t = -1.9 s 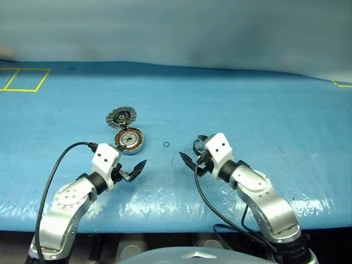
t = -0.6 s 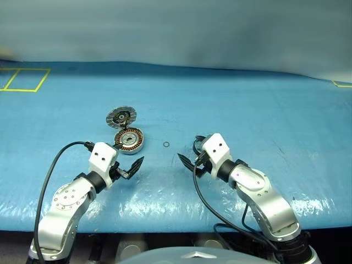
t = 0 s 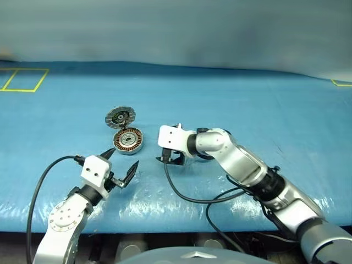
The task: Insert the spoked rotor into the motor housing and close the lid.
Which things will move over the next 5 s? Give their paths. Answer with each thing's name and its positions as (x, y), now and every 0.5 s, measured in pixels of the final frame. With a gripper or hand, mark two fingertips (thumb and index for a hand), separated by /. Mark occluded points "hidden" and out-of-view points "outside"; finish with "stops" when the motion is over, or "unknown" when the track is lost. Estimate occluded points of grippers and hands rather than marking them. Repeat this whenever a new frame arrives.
motor housing with copper coils: (129, 141) (127, 141) (128, 143) (133, 152) (142, 158) stops
round silver motor lid: (120, 117) (119, 118) (120, 118) (125, 129) (136, 135) (138, 134) (137, 135) stops
small dark ring washer: hidden (164, 144) (164, 144) hidden hidden hidden hidden hidden hidden (166, 146) (151, 153)
left gripper: (116, 148)/(139, 161) (108, 163)/(133, 174) (108, 163)/(133, 174) (104, 159)/(130, 169) (110, 158)/(135, 170) (129, 167)/(150, 185) (130, 166)/(152, 181) (128, 163)/(151, 178) (124, 164)/(148, 178) (123, 165)/(147, 177) (122, 162)/(146, 175)
right gripper: (156, 158)/(163, 131) (124, 159)/(127, 129) (125, 157)/(127, 131) (130, 165)/(132, 139) (139, 171)/(142, 145) (143, 180)/(146, 142) (147, 159)/(156, 131) (160, 137)/(173, 133) (158, 148)/(168, 141) (163, 147)/(167, 144) (150, 154)/(152, 153)

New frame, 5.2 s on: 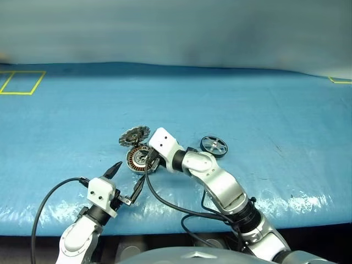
left gripper: (122, 161)/(145, 174) (124, 166)/(147, 178) (125, 166)/(148, 179) (125, 167)/(148, 180) (125, 167)/(148, 180) (124, 169)/(147, 182) (124, 169)/(147, 182) (126, 168)/(148, 182) (127, 168)/(149, 183) (127, 167)/(149, 180) (127, 166)/(149, 180)
right gripper: (143, 158)/(145, 157) (141, 158)/(143, 157) (140, 159)/(143, 157) (140, 159)/(142, 158) (137, 161)/(142, 155) (135, 164)/(143, 153) (136, 162)/(143, 152) (138, 163)/(144, 154) (137, 164)/(145, 154) (135, 163)/(142, 153) (134, 162)/(141, 152)

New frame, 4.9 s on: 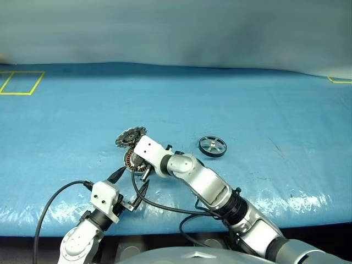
spoked rotor: (213, 147) (213, 147) (213, 147) (213, 147) hidden hidden (213, 147) (216, 149) (215, 150) (212, 147) (176, 148)
right gripper: (134, 162)/(141, 152) (135, 163)/(141, 153) (134, 162)/(141, 152) (134, 161)/(141, 151) (157, 132)/(164, 125) (180, 140)/(187, 131) (203, 147)/(210, 137) (210, 153)/(215, 141) (211, 151)/(214, 145) (208, 149)/(211, 145) (173, 150)/(175, 146)

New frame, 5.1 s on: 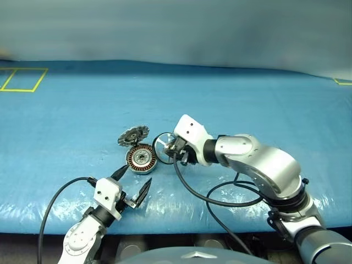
round silver motor lid: (133, 136) (132, 136) (132, 136) (131, 136) (131, 136) (131, 136) (131, 136) (132, 136) (134, 135) (133, 136) (138, 147)
spoked rotor: (167, 148) (155, 152) (148, 155) (141, 157) (140, 157) (140, 157) (140, 157) (141, 157) (142, 157) (142, 157) hidden
left gripper: (129, 164)/(152, 178) (127, 167)/(150, 179) (125, 169)/(149, 181) (124, 170)/(148, 183) (125, 169)/(149, 180) (123, 169)/(147, 181) (120, 169)/(142, 182) (105, 159)/(126, 168) (94, 130)/(104, 133) (132, 116)/(134, 118) (141, 134)/(142, 136)
right gripper: (164, 151)/(167, 146) (152, 155)/(155, 149) (145, 159)/(149, 150) (138, 164)/(142, 152) (141, 153)/(143, 150) (138, 160)/(140, 158) (142, 159)/(144, 157) (163, 148)/(165, 146) (174, 162)/(175, 160) (178, 164)/(180, 162) (178, 159)/(180, 158)
human hand: outside outside outside outside (294, 180)/(296, 177) (153, 77)/(152, 84) (190, 98)/(191, 105) (325, 230)/(328, 221) outside outside outside

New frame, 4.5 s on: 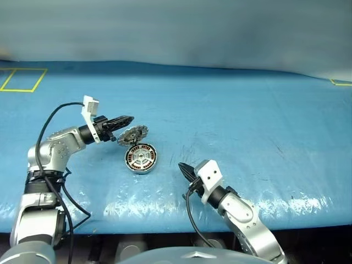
round silver motor lid: (133, 136) (138, 147) (143, 156) (142, 155) (143, 154) (142, 148) (143, 128) (142, 130) (141, 132) (139, 135) (139, 150)
left gripper: (132, 116)/(134, 118) (141, 134)/(142, 136) (145, 145)/(146, 147) (137, 146)/(139, 147) (136, 164)/(138, 165) (140, 165)/(142, 167) (139, 165)/(141, 167) (130, 168)/(133, 169) (132, 168)/(134, 169) (134, 170)/(136, 171) (133, 171)/(135, 172)
right gripper: (178, 164)/(180, 162) (178, 159)/(180, 158) (177, 155)/(179, 154) (176, 152)/(178, 151) (175, 148)/(177, 147) (175, 149)/(176, 147) (174, 149)/(176, 147) (174, 149)/(176, 147) (159, 142)/(161, 140) (141, 134)/(142, 131) (130, 147)/(130, 145)
human hand: outside outside outside outside (152, 161)/(139, 139) (148, 157)/(131, 142) (155, 124)/(159, 121) (240, 156)/(236, 151) outside outside outside

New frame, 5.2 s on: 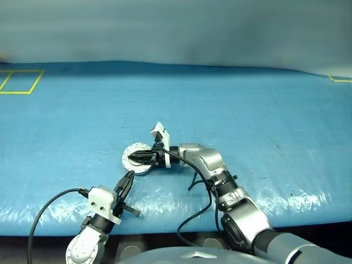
left gripper: (132, 170)/(134, 171) (128, 169)/(130, 170) (126, 170)/(128, 171) (125, 171)/(127, 172) (124, 172)/(127, 173) (109, 164)/(111, 165) (117, 158)/(119, 160) (126, 152)/(127, 154) (130, 151)/(131, 154) stops
right gripper: (128, 158)/(128, 156) (133, 156)/(134, 154) (128, 166)/(143, 144) (128, 163)/(141, 145) (127, 162)/(139, 145) (128, 162)/(139, 144) (129, 162)/(141, 144) (130, 162)/(142, 145) (132, 163)/(147, 145) (146, 158)/(163, 147) (156, 156)/(165, 153)

